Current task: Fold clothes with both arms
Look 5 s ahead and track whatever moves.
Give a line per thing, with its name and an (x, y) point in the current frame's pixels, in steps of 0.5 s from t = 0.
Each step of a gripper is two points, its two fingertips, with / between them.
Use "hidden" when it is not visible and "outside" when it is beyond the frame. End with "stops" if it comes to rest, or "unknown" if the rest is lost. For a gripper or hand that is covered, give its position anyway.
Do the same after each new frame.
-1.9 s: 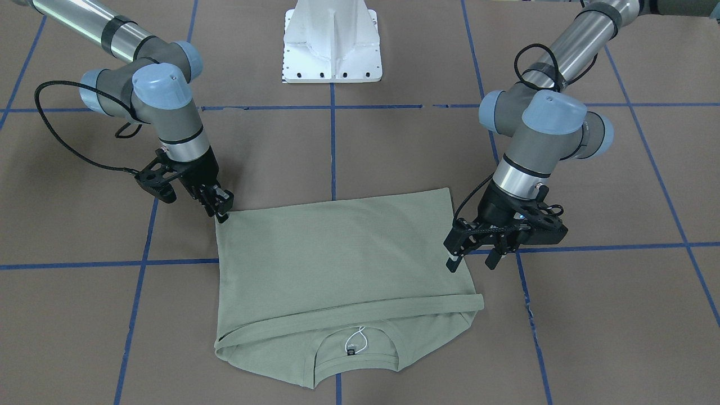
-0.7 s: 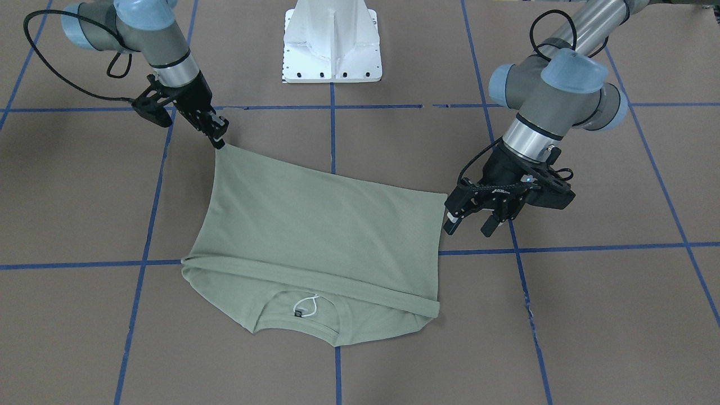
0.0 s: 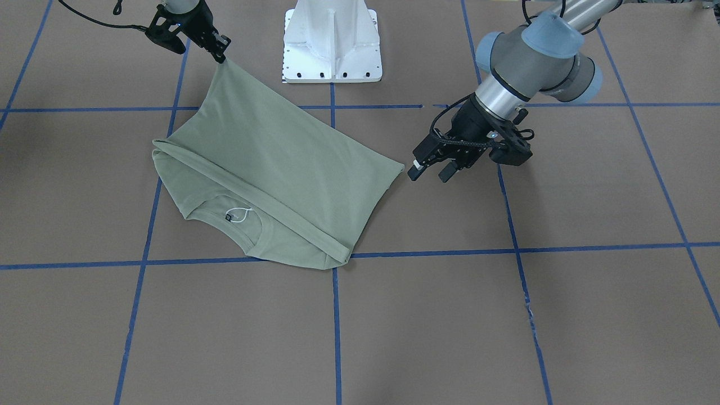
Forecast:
sage green T-shirt: (271, 178) (268, 173) (266, 170) (267, 170) (274, 172) (280, 173) (295, 191) (313, 213) (330, 235) stops
robot's left gripper: (439, 181)/(410, 179) (416, 165)/(389, 166) (402, 155)/(377, 163) (401, 157)/(380, 163) (394, 161)/(388, 163) (408, 168)/(407, 168) (431, 226)/(430, 226) (426, 313)/(425, 314) (416, 338)/(415, 338) (419, 343)/(417, 344) (429, 336)/(409, 341)
robot's right gripper: (222, 60)/(222, 60) (225, 54)/(213, 49) (229, 88)/(203, 75) (231, 114)/(207, 100) (233, 115)/(208, 101) (236, 114)/(212, 101) (234, 115)/(210, 102) (234, 118)/(210, 105) (240, 126)/(217, 114) (261, 159)/(234, 148) (278, 171)/(242, 166)

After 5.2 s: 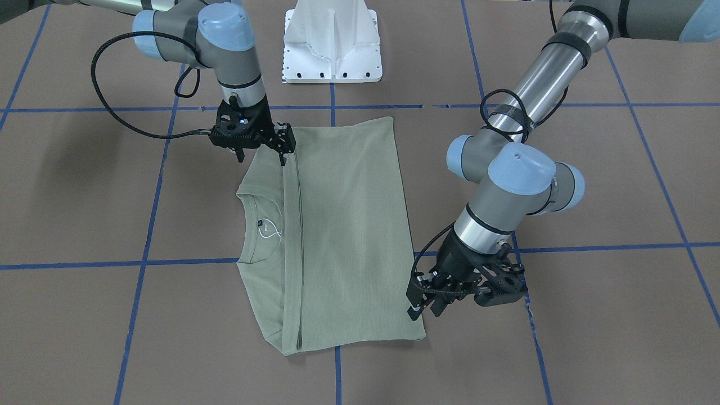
robot's left gripper: (433, 316)/(411, 320) (446, 300)/(425, 303) (454, 298)/(433, 301) (456, 298)/(435, 301) (455, 297)/(434, 300) (452, 295)/(432, 298) (454, 291)/(433, 294) (463, 285)/(442, 287) (463, 284)/(443, 286) (465, 284)/(444, 286) (469, 284)/(449, 286)
robot's right gripper: (283, 164)/(244, 161) (290, 146)/(252, 151) (291, 138)/(255, 147) (296, 143)/(261, 151) (271, 143)/(236, 152) (234, 137)/(197, 146) (275, 154)/(237, 163) (297, 173)/(260, 181) (277, 186)/(239, 193) (225, 171)/(185, 179) (269, 200)/(228, 207)

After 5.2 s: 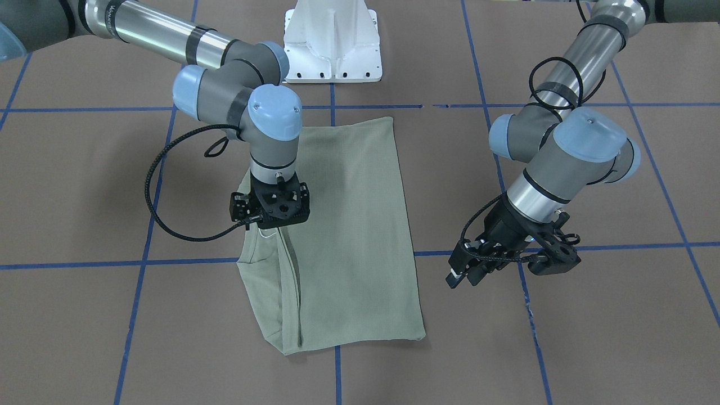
robot's left gripper: (470, 284)/(450, 286) (473, 283)/(453, 286) (472, 282)/(452, 284) (469, 277)/(448, 278) (474, 274)/(454, 276) (476, 273)/(456, 275) (477, 274)/(457, 275) (477, 274)/(457, 275) (477, 273)/(457, 275) (483, 260)/(463, 261) (444, 188)/(427, 189)
robot's right gripper: (289, 219)/(248, 226) (292, 245)/(252, 252) (240, 271)/(196, 280) (263, 252)/(218, 256) (285, 188)/(247, 181) (289, 154)/(260, 143) (286, 144)/(262, 130) (282, 142)/(262, 130) (273, 138)/(271, 137) (273, 133)/(272, 132) (274, 125)/(273, 124)

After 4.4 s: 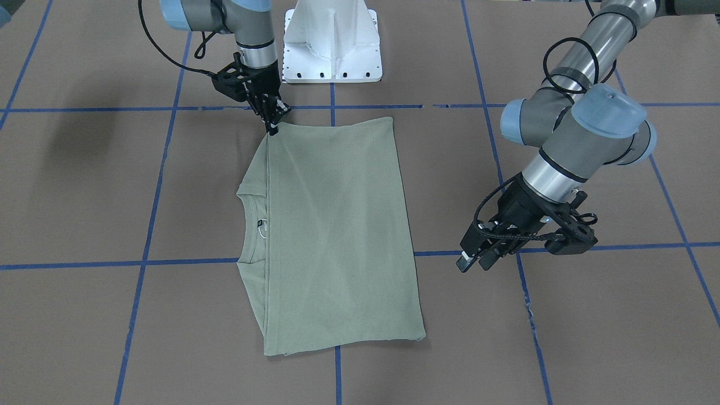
sage green T-shirt: (330, 235) (329, 232) (328, 231) (328, 231) (327, 231) (327, 231) (327, 231) (327, 231) (327, 230) (327, 216) (327, 202)
robot's left gripper: (480, 268)/(461, 269) (457, 204)/(439, 205) (415, 143)/(397, 146) (404, 127)/(388, 131) (398, 122)/(384, 125) (395, 121)/(383, 123) (393, 120)/(383, 122) (391, 120)/(383, 122) (386, 119)/(385, 119) (378, 95)/(378, 95) (370, 58)/(370, 58)
robot's right gripper: (274, 135)/(272, 134) (274, 126)/(273, 125) (275, 124)/(273, 123) (275, 123)/(273, 122) (275, 123)/(273, 122) (275, 123)/(274, 122) (276, 122)/(274, 121) (276, 122)/(274, 121) (276, 122)/(275, 121) (279, 109)/(278, 109) (276, 80)/(274, 79)

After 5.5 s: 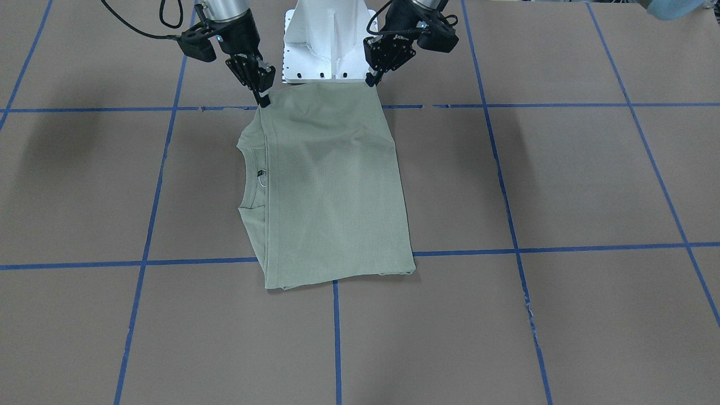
sage green T-shirt: (326, 188) (329, 205) (331, 222) (332, 224) stops
robot's left gripper: (370, 89)/(369, 89) (396, 161)/(395, 161) (404, 199)/(403, 199) (407, 220)/(406, 220) (410, 235)/(409, 235) (420, 246)/(415, 247) (452, 269)/(435, 272) (486, 276)/(467, 276) (584, 276)/(563, 273) outside/(697, 260) outside
robot's right gripper: (267, 109)/(265, 108) (260, 173)/(258, 173) (267, 227)/(265, 226) (270, 245)/(268, 244) (273, 255)/(271, 254) (266, 275)/(258, 269) (222, 310)/(188, 291) (203, 309)/(165, 293) (135, 280)/(94, 272) outside outside

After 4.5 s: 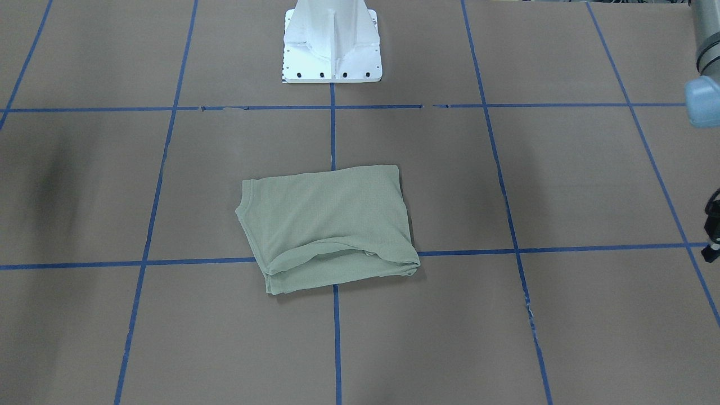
robot's left gripper: outside/(704, 259) outside outside outside outside outside outside outside outside stops

